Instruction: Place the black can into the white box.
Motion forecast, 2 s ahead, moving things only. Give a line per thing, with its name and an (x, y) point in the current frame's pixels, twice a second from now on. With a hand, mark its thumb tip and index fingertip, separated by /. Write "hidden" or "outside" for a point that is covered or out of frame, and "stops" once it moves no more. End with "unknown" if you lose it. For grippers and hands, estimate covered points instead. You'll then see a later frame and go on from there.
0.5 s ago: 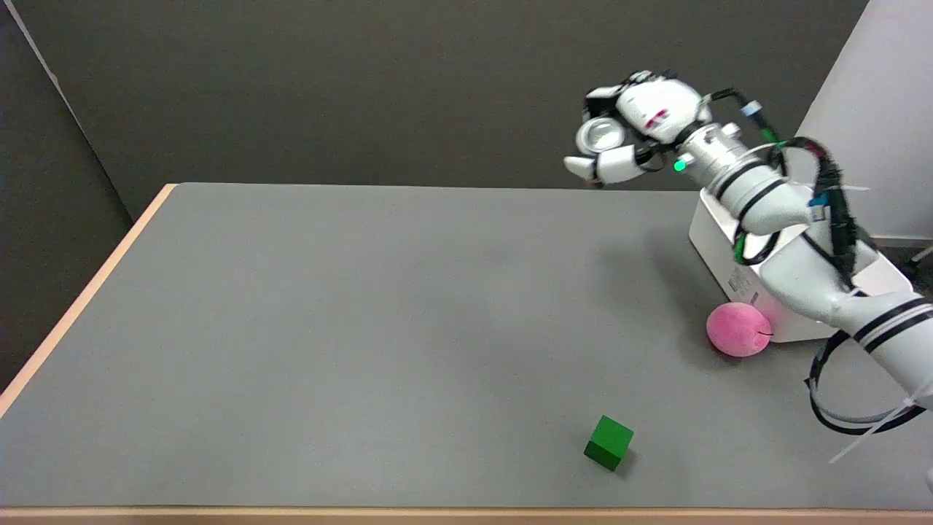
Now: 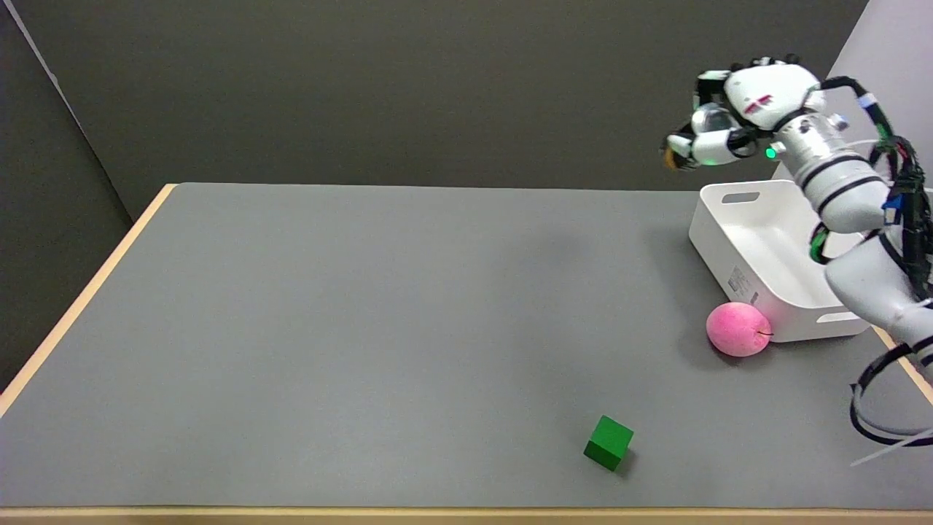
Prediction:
black can: (698, 137) (762, 159) (787, 214) (769, 222) (751, 230)
white robot hand: (668, 141)/(695, 109) (736, 162)/(767, 130) (764, 213)/(790, 185) (711, 193)/(732, 153) (658, 173)/(675, 121)

